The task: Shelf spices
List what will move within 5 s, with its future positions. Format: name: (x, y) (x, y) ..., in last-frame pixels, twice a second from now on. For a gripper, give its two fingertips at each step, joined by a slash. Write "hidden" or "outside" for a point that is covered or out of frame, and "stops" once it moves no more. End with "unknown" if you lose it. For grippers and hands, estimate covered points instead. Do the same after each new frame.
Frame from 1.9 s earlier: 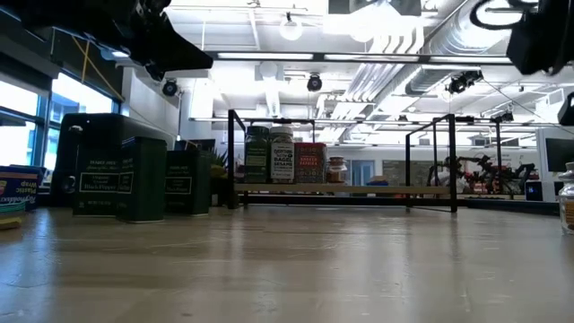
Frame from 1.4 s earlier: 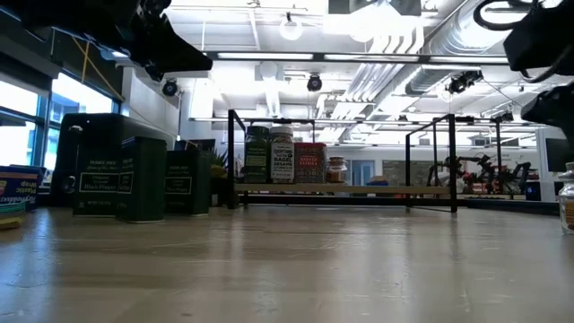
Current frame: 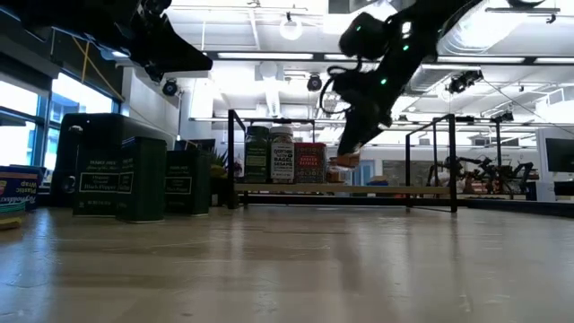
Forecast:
small glass spice jar: (349, 153) (340, 163) (338, 169) stops
green black pepper tin: (187, 182) (187, 182) (187, 182) (187, 182) (187, 182) (187, 182) (187, 182) (200, 175) (263, 147) (366, 105) (377, 130)
robot's left gripper: (212, 66)/(212, 66) (212, 66)/(212, 66) (212, 66)/(212, 66) (212, 66)/(212, 66) (161, 83)/(161, 83) (137, 87)/(137, 87) (138, 85)/(138, 85) (139, 85)/(139, 85) (140, 84)/(140, 84) (145, 82)/(145, 82) (150, 76)/(150, 76)
robot's right gripper: (340, 153)/(345, 153) (330, 162)/(338, 162) (327, 160)/(336, 160) (337, 124)/(346, 123) (273, 86)/(282, 95) (179, 131)/(197, 136) (171, 157)/(187, 162) (182, 161)/(191, 165) (242, 128)/(245, 130) (366, 83)/(363, 84) (363, 123)/(363, 123)

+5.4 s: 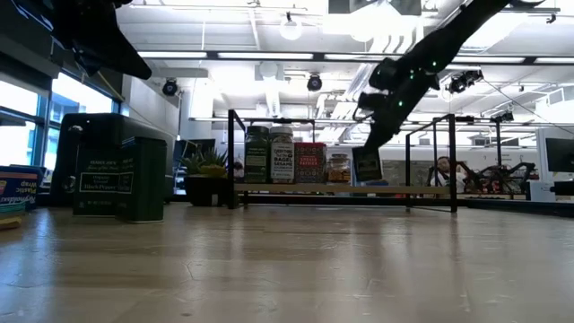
green black pepper tin: (141, 179) (141, 179) (141, 179) (141, 179) (141, 179) (141, 179) (140, 180) (175, 165) (343, 106) (413, 112) (388, 142)
robot's left gripper: (151, 75)/(151, 75) (150, 74)/(150, 74) (150, 75)/(150, 75) (146, 61)/(146, 61) (137, 58)/(137, 58) (137, 60)/(137, 60) (136, 67)/(136, 67) (136, 68)/(136, 68) (134, 67)/(134, 67) outside outside
robot's right gripper: (360, 154)/(360, 154) (361, 163)/(360, 163) (361, 147)/(360, 146) (320, 60)/(321, 63) outside (96, 55)/(140, 73) (114, 157)/(164, 164) (149, 163)/(163, 164) (359, 93)/(357, 91) (406, 104)/(406, 107) (387, 133)/(386, 134)

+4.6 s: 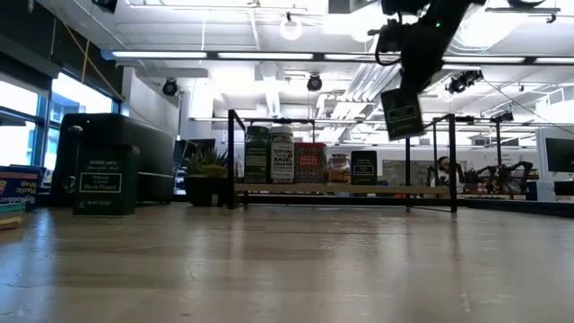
green black pepper tin: (403, 113) (384, 149) (372, 166) (372, 166) (372, 166) (369, 166) stops
robot's left gripper: outside outside outside outside outside outside outside (73, 112)/(62, 102) (112, 163)/(96, 167) (233, 139)/(233, 139) (122, 136)/(100, 135)
robot's right gripper: (397, 107)/(397, 109) (379, 143)/(378, 144) (369, 164)/(368, 162) (361, 150)/(362, 146) (396, 144)/(398, 143) (383, 165)/(384, 164) (352, 120)/(352, 120) (311, 52)/(311, 52) (315, 38)/(316, 39) (321, 26)/(322, 28) (331, 32)/(331, 33)

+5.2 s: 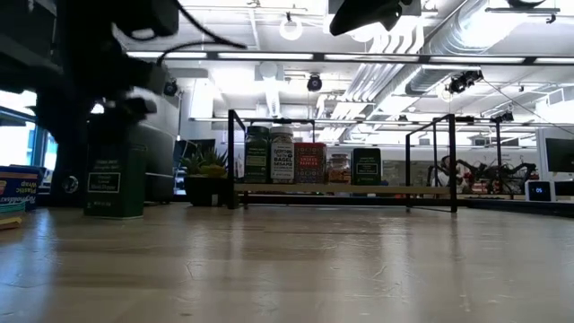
green black pepper tin: (115, 180) (157, 169) (227, 157) (290, 168) (340, 180) (360, 185) (360, 185) (359, 179) (358, 170) (377, 129) (393, 127)
robot's left gripper: (116, 164)/(83, 166) (131, 184)/(118, 186) (217, 168)/(210, 167) (277, 173)/(274, 173) (337, 163)/(340, 162) (335, 158)/(338, 155) (257, 99)/(258, 96) (191, 107)/(196, 106) (187, 123)/(194, 122) (187, 123)/(194, 123) (191, 119)/(198, 119)
robot's right gripper: (330, 31)/(331, 32) (331, 30)/(331, 31) (336, 36)/(337, 38) (343, 44)/(343, 45) (435, 75)/(435, 76) (444, 92)/(443, 92) (360, 114)/(362, 120) (352, 162)/(355, 160) (352, 169)/(354, 168) (380, 98)/(381, 102) (389, 116)/(389, 116)

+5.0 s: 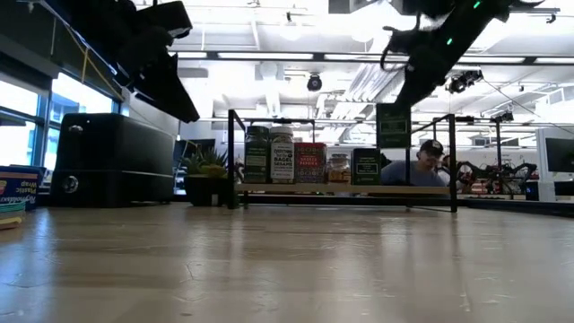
small glass spice jar: (339, 169) (339, 169) (339, 169) (339, 169) (339, 169) (344, 169) (352, 169) stops
green black pepper tin: (394, 126) (383, 151) (378, 164) stops
black metal and wood spice rack: (343, 161) (343, 161) (343, 161) (343, 161) (343, 161) (347, 161) (354, 161) stops
green-lidded seasoning jar: (257, 154) (257, 154) (257, 154) (257, 154) (257, 154) (261, 154) (269, 154) stops
white bagel sesame seasoning jar: (282, 154) (282, 154) (282, 154) (282, 154) (282, 154) (286, 154) (294, 154) stops
red smoked paprika tin: (309, 163) (309, 163) (309, 163) (309, 163) (309, 163) (314, 163) (322, 163) stops
robot's right gripper: (391, 113)/(391, 114) (376, 150)/(377, 149) (361, 143)/(361, 140) (384, 119)/(383, 121) (387, 160)/(388, 159) (402, 165)/(404, 164) (395, 167)/(397, 166) (378, 133)/(381, 133) (391, 162)/(393, 161) (393, 155)/(395, 155) (392, 160)/(394, 159)

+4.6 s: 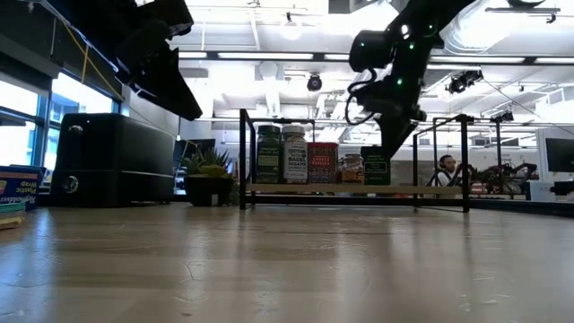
robot's left gripper: (194, 118)/(200, 116) (194, 118)/(200, 116) (194, 117)/(200, 115) (194, 117)/(199, 116) (191, 81)/(199, 76) outside (177, 36)/(177, 36) (128, 37)/(128, 37) (155, 72)/(155, 72) (157, 74)/(157, 74) (157, 82)/(157, 82)
robot's right gripper: (385, 158)/(387, 158) (398, 159)/(400, 158) (367, 143)/(369, 144) (385, 153)/(387, 153) (383, 101)/(383, 103) (446, 10)/(442, 16) (462, 36)/(456, 42) (475, 59)/(468, 63) (472, 63)/(466, 68) (470, 68)/(464, 74) (468, 80)/(463, 85)

